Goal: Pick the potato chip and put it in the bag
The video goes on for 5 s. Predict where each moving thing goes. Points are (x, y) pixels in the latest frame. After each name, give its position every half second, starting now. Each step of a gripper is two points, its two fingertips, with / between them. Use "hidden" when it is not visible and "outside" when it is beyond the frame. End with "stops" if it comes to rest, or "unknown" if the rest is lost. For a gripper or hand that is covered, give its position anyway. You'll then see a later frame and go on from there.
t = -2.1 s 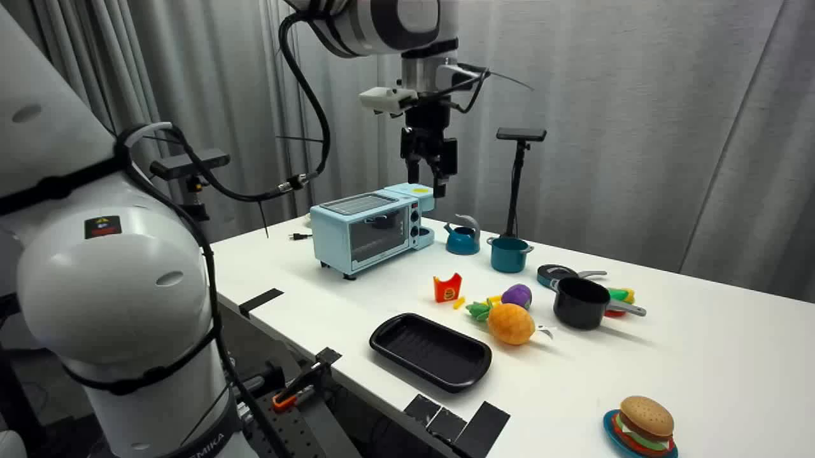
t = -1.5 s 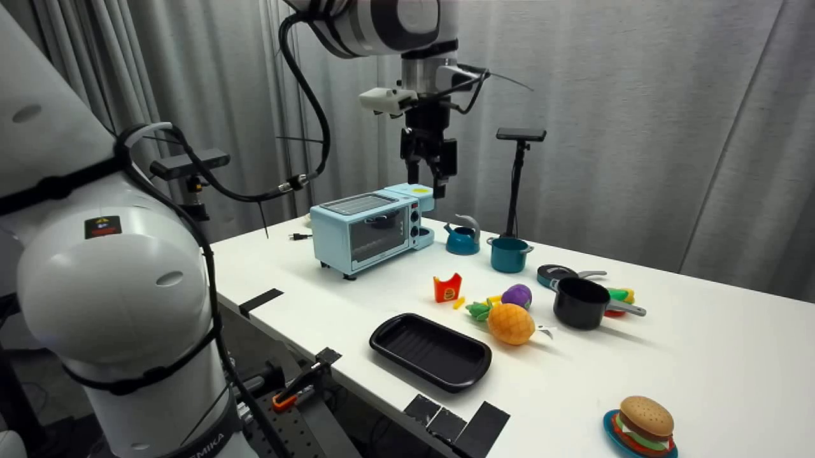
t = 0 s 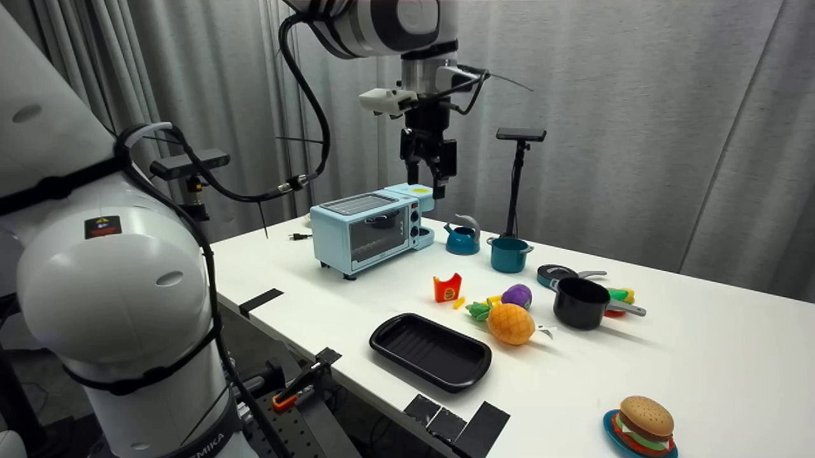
gripper: (439, 198)/(415, 185) (439, 198)/(415, 185) (439, 198)/(415, 185) (443, 209)/(420, 196) (459, 229)/(434, 217) (472, 239)/(448, 227) (485, 245)/(461, 233) (490, 246)/(466, 234) (491, 251)/(467, 239) (489, 271)/(467, 256) (491, 288)/(471, 273)

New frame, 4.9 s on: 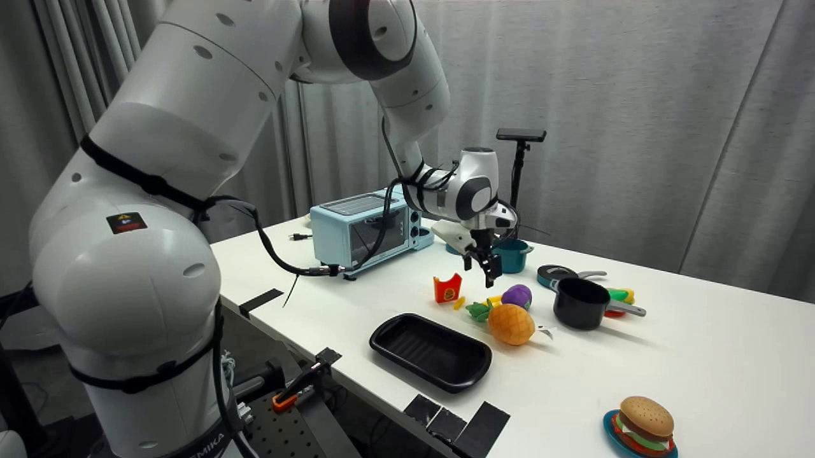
yellow toy fry: (495, 300) (495, 300) (495, 300) (492, 297) (490, 294) (492, 283) (491, 266) (478, 260) (461, 263) (450, 266) (452, 269)
gripper: (489, 285)/(468, 270) (501, 293)/(482, 277) (505, 304)/(486, 287) (499, 303)/(487, 292) (492, 297)/(488, 293) (494, 292)/(489, 288) (497, 267)/(493, 264) (486, 261)/(481, 258) (461, 270)/(456, 267) (454, 270)/(448, 268) (455, 271)/(449, 269)

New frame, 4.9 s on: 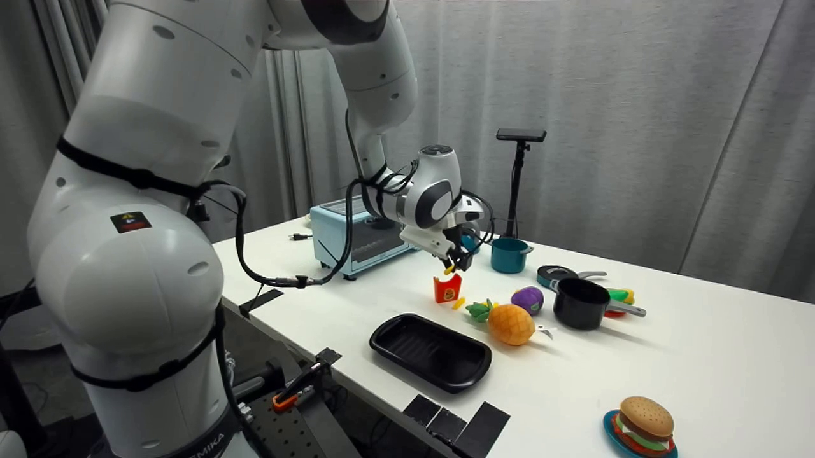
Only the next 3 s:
gripper: (455, 272)/(449, 269) (455, 271)/(448, 268) (464, 273)/(443, 263) (467, 271)/(440, 259) (475, 255)/(448, 244) (481, 241)/(453, 230) (481, 239)/(454, 229)

